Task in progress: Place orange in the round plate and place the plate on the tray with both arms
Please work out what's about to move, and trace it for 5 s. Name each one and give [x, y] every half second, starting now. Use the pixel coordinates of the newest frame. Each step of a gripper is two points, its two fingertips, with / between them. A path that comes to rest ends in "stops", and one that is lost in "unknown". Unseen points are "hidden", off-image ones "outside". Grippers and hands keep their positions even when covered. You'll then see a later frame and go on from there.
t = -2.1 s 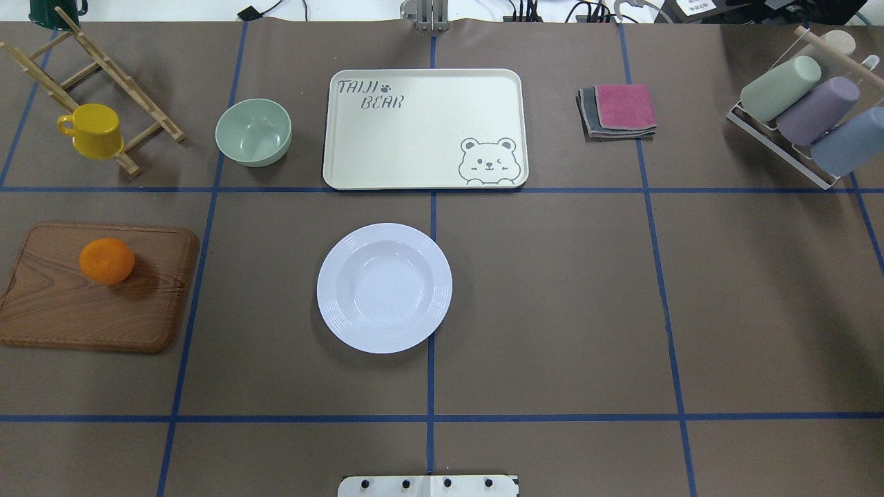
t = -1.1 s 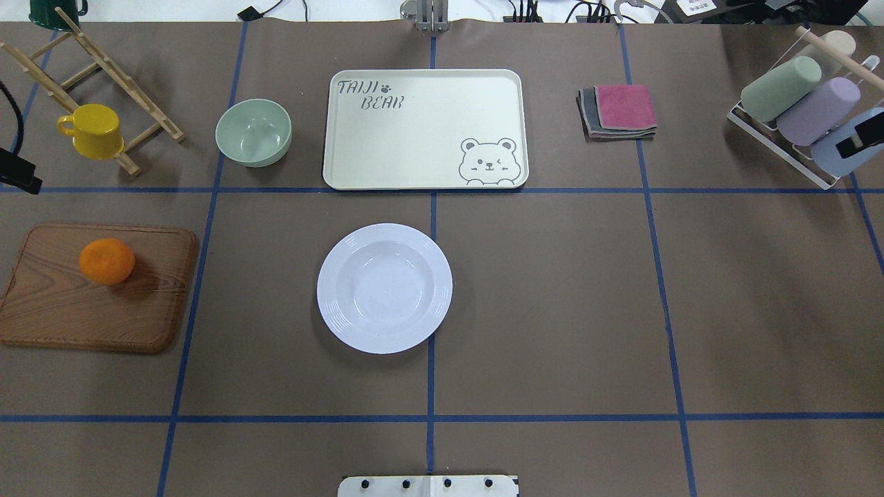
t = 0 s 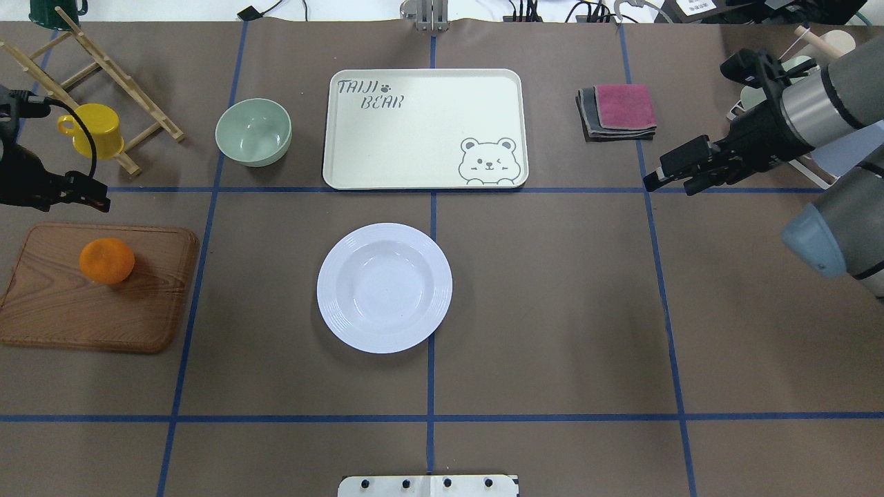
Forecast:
orange: [106, 261] [106, 261] [106, 261] [108, 261] [119, 260] [154, 254] [240, 256] [327, 257] [350, 266] [372, 274] [386, 282]
robot's left gripper: [57, 210]/[113, 212] [69, 228]/[122, 229] [80, 243]/[132, 242] [88, 255]/[139, 254] [95, 259]/[142, 258] [132, 246]/[174, 245] [218, 230]/[264, 225] [303, 254]/[348, 248] [328, 274]/[373, 269] [331, 273]/[386, 266] [329, 269]/[384, 263]
robot's right gripper: [623, 193]/[660, 200] [593, 200]/[630, 207] [592, 200]/[629, 207] [591, 199]/[628, 207] [588, 198]/[626, 205] [558, 193]/[596, 200] [488, 225]/[522, 231] [447, 262]/[478, 269] [440, 276]/[471, 283] [428, 280]/[460, 286] [419, 277]/[451, 283]

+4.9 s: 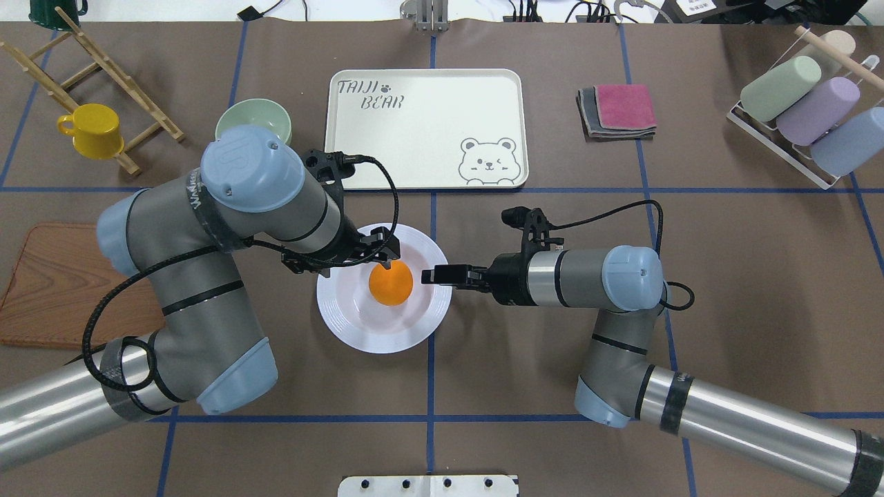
orange: [391, 282] [366, 281] [342, 280] [333, 285] [331, 286] [328, 286] [325, 287] [322, 287] [323, 273] [329, 242] [338, 201]
white round plate: [384, 287] [374, 288] [364, 288] [357, 285] [355, 286] [352, 287] [348, 288] [345, 289] [346, 274] [351, 245] [359, 206]
robot's left gripper: [330, 270]/[384, 263] [325, 265]/[380, 258] [299, 242]/[354, 238] [266, 220]/[321, 219] [260, 217]/[315, 217] [259, 217]/[314, 216] [258, 216]/[314, 215] [256, 213]/[312, 212] [255, 212]/[310, 211] [251, 210]/[306, 209] [193, 188]/[247, 191]
robot's right gripper: [421, 278]/[453, 284] [409, 274]/[439, 280] [408, 271]/[424, 274] [407, 260]/[413, 261] [410, 263]/[412, 263] [404, 265]/[406, 266] [402, 267]/[404, 268] [399, 263]/[400, 264] [397, 249]/[398, 250] [401, 232]/[402, 233] [413, 188]/[414, 189]

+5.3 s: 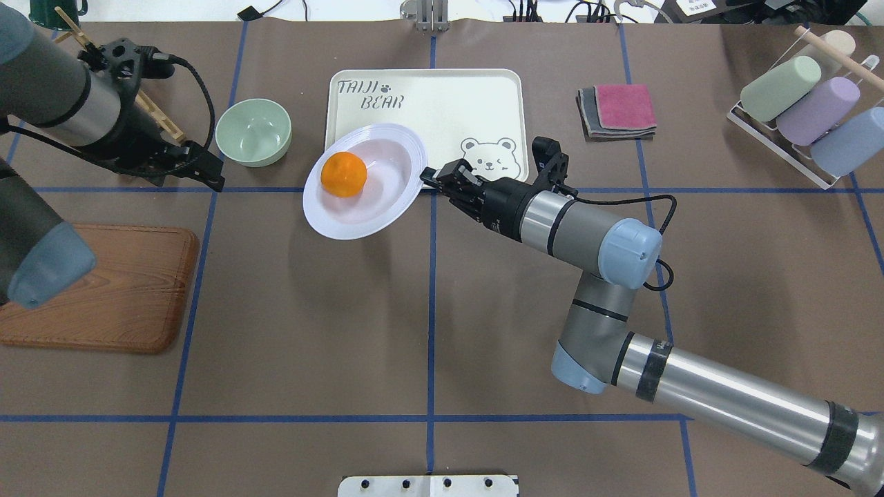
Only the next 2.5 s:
orange: [344, 174] [373, 147] [402, 120] [421, 109] [435, 113] [431, 111]
white round plate: [365, 181] [391, 155] [418, 129] [435, 122] stops
robot's left gripper: [146, 174]/[200, 182] [134, 169]/[187, 178] [133, 169]/[186, 178] [130, 167]/[184, 176] [121, 165]/[174, 174] [25, 166]/[78, 184]
robot's right gripper: [434, 160]/[435, 162] [453, 144]/[454, 145] [474, 132]/[474, 134] [467, 116]/[485, 135] [475, 123]/[520, 143] [571, 116]/[629, 115]

